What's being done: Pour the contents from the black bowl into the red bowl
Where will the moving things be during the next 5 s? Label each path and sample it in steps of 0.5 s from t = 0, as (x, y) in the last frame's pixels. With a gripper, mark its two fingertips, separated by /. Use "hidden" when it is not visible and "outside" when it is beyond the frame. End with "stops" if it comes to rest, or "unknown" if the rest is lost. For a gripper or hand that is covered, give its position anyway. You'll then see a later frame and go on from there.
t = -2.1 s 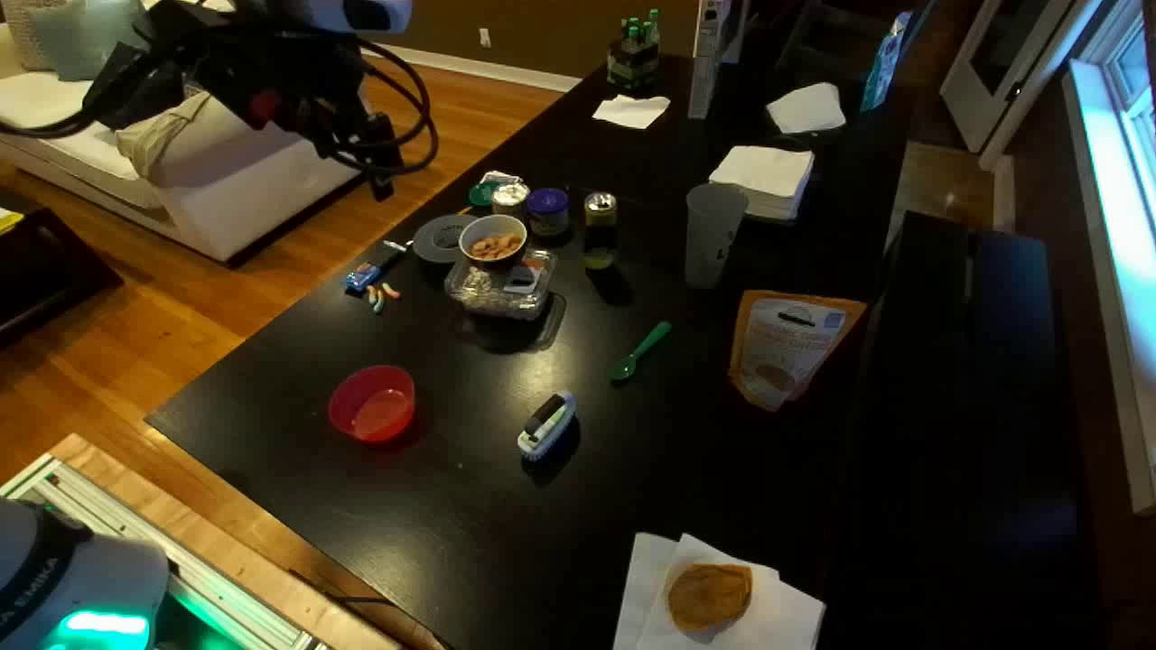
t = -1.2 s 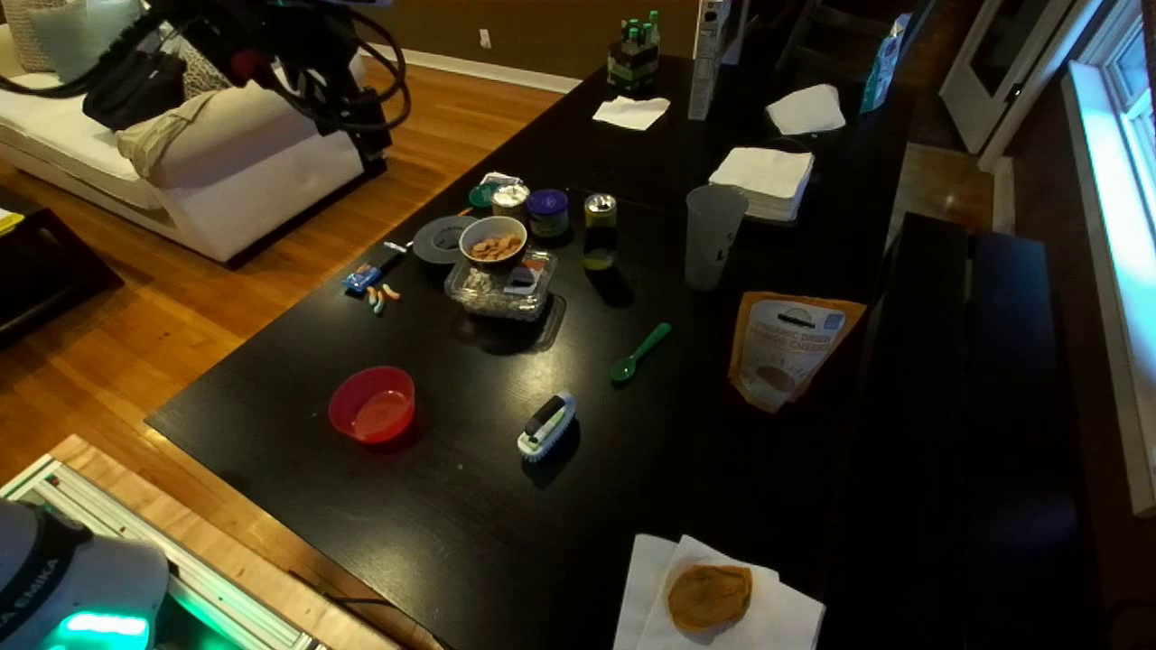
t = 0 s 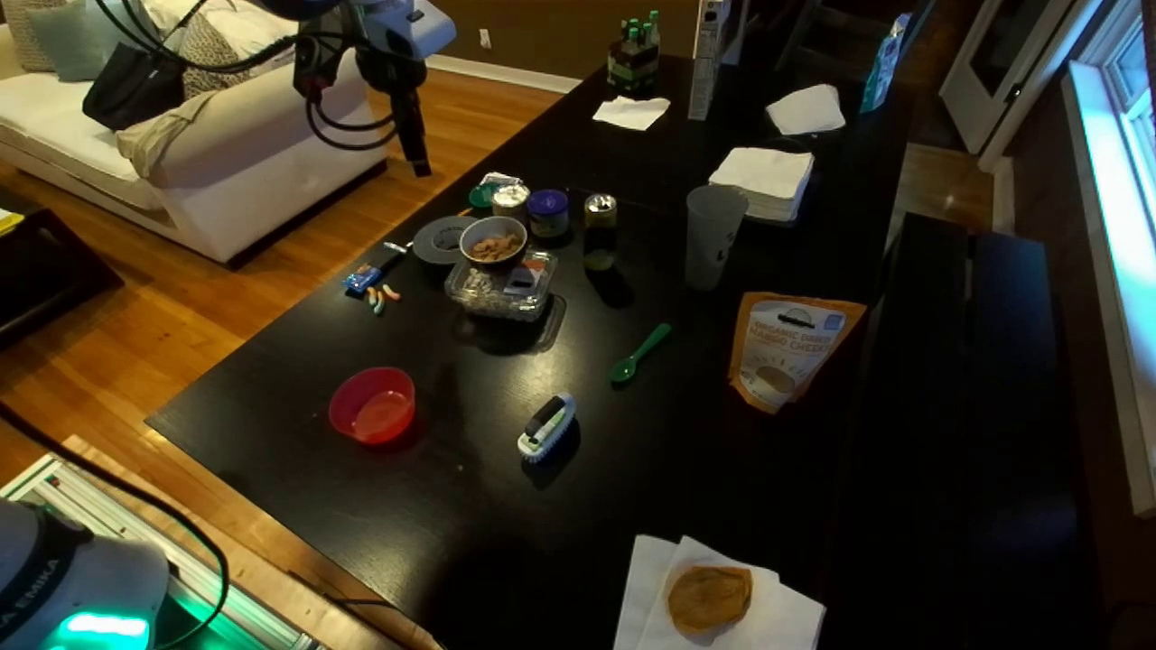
black bowl with white interior: (493, 246) (493, 246) (493, 246) (493, 246) (493, 246) (493, 246) (494, 245) (495, 244) (446, 250) (390, 287) (348, 333)
brown snack pieces: (495, 246) (495, 246) (495, 246) (495, 246) (495, 246) (495, 246) (496, 245) (497, 244) (447, 255) (391, 293) (350, 341)
gripper: (425, 173)/(420, 137) (434, 177)/(423, 148) (459, 196)/(447, 169) (481, 212)/(469, 186) (488, 224)/(478, 202) (491, 230)/(483, 214) (492, 229)/(489, 223) (491, 224)/(490, 222) (445, 229)/(444, 226) (382, 257)/(382, 254) (356, 309)/(357, 305)

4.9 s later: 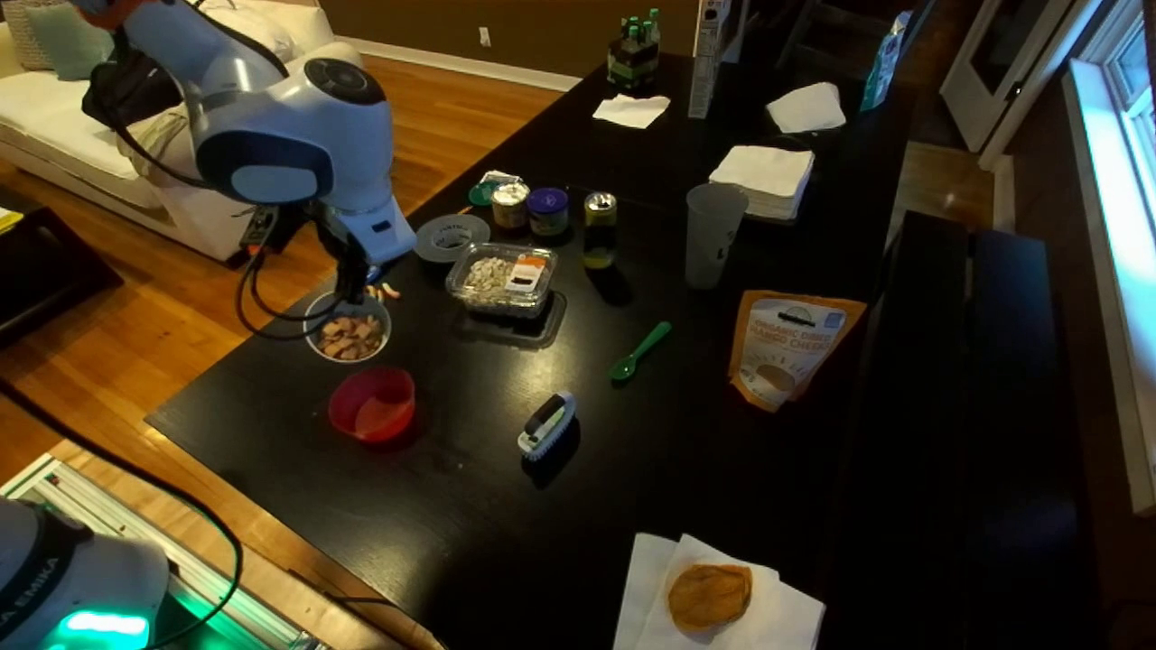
black bowl with white interior: (349, 330) (347, 351) (345, 356) (341, 365) (332, 371) (325, 366) (327, 362) (334, 361) (343, 361) stops
brown snack pieces: (350, 338) (349, 360) (347, 365) (343, 376) (336, 381) (333, 377) (337, 372) (346, 376) (355, 381) (362, 387) (367, 393)
gripper: (358, 302)/(359, 299) (357, 323)/(359, 319) (357, 327)/(358, 324) (353, 339)/(354, 335) (342, 345)/(343, 341) (332, 336)/(333, 332) (329, 332)/(329, 327) (332, 331)/(332, 326) (342, 332)/(341, 327) stops

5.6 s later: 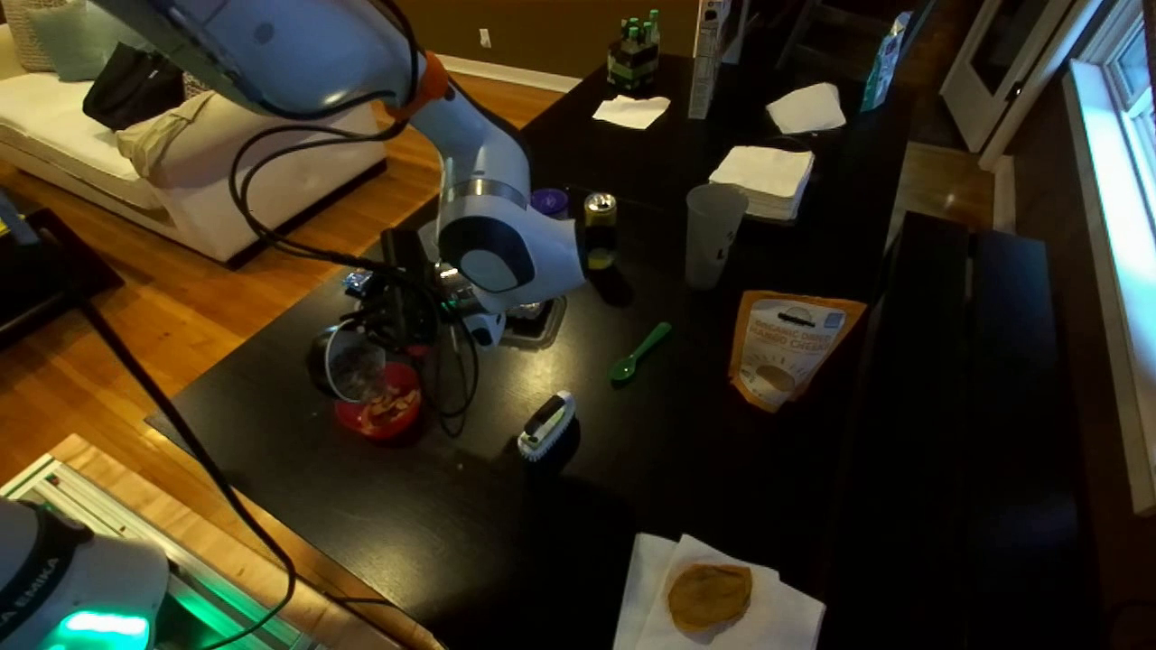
black bowl with white interior: (349, 361) (347, 358) (346, 356) (345, 352) (344, 348) (337, 342) (336, 343) (352, 331) (362, 321) (381, 313) (409, 312)
gripper: (346, 331)/(345, 326) (347, 323)/(347, 318) (351, 320)/(351, 315) (349, 322)/(349, 317) (350, 318)/(350, 312) (348, 312)/(348, 306) (344, 313)/(344, 307) (362, 304)/(362, 298) (370, 292)/(371, 287) (387, 282)/(387, 278) (420, 283)/(421, 278)

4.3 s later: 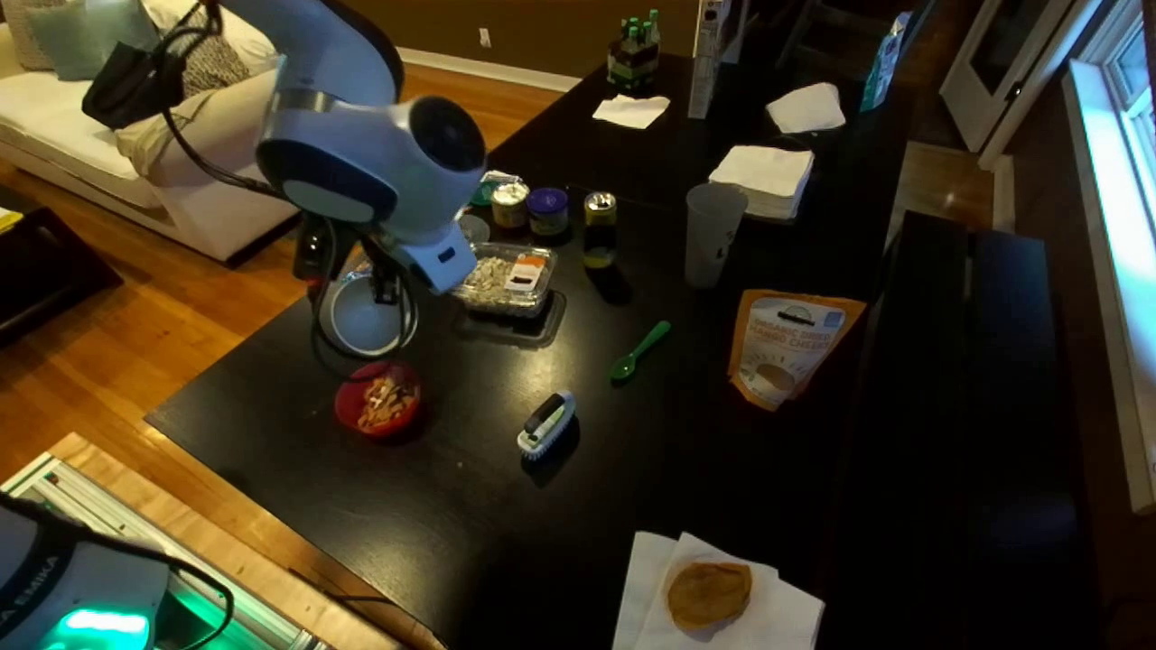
black bowl with white interior: (367, 316) (398, 310) (418, 320) (436, 333) (447, 338) (451, 330) (454, 321) (447, 323) (438, 329) stops
gripper: (378, 289)/(378, 284) (403, 279)/(404, 274) (438, 309)/(439, 305) (446, 324)/(447, 320) (454, 308)/(454, 305) (454, 303)/(453, 300) (442, 299)/(440, 298) (432, 312)/(429, 311) (414, 311)/(411, 309) (420, 312)/(416, 310) (391, 292)/(372, 275)

